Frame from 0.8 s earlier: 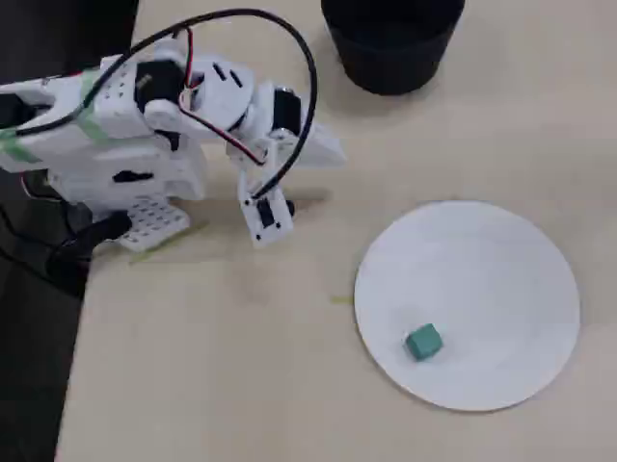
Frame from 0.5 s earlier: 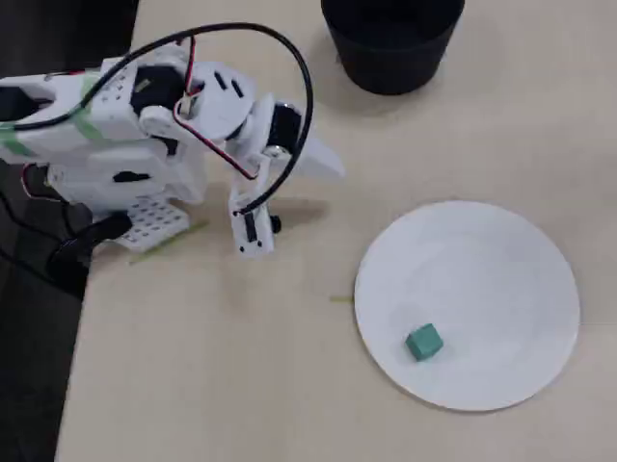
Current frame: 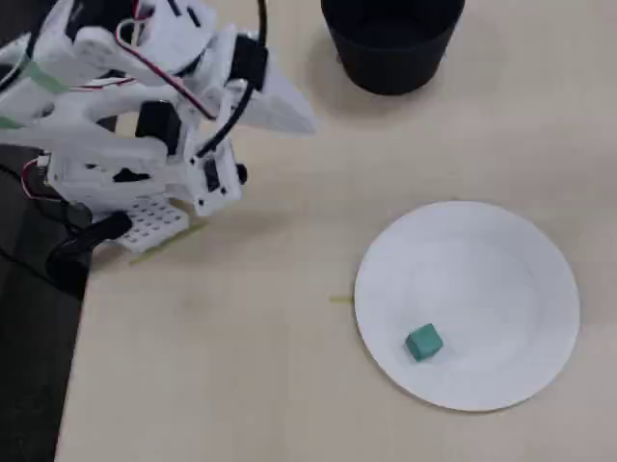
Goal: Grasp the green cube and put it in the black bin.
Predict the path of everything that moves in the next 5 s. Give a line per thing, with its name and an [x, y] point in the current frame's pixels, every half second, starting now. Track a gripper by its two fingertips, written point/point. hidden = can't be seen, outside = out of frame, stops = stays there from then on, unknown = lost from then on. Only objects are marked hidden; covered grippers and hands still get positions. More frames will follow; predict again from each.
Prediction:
white robot gripper: [316, 132]/[314, 125] [345, 181]/[347, 173] [391, 227]/[386, 215] [420, 273]/[407, 254] [424, 317]/[401, 287] [427, 338]/[399, 305] [430, 342]/[398, 313] [433, 345]/[403, 321] [436, 348]/[409, 329] outside outside

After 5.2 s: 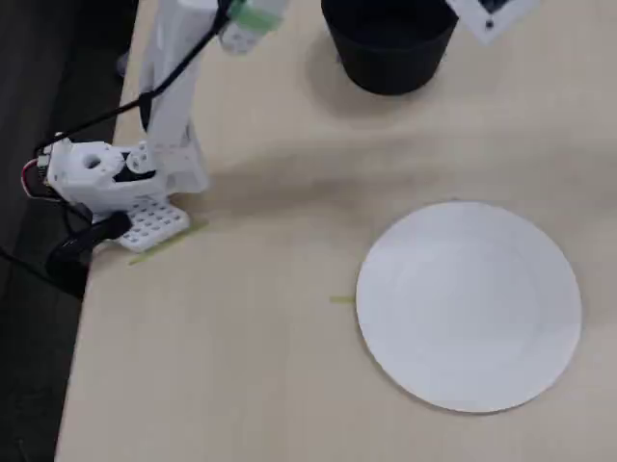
green cube: hidden hidden [372, 9] [364, 34] [360, 49] stops
white robot gripper: outside outside [388, 1]/[354, 15] [394, 30]/[365, 31] [381, 75]/[360, 68] [339, 143]/[331, 136] [323, 172]/[320, 165] stops

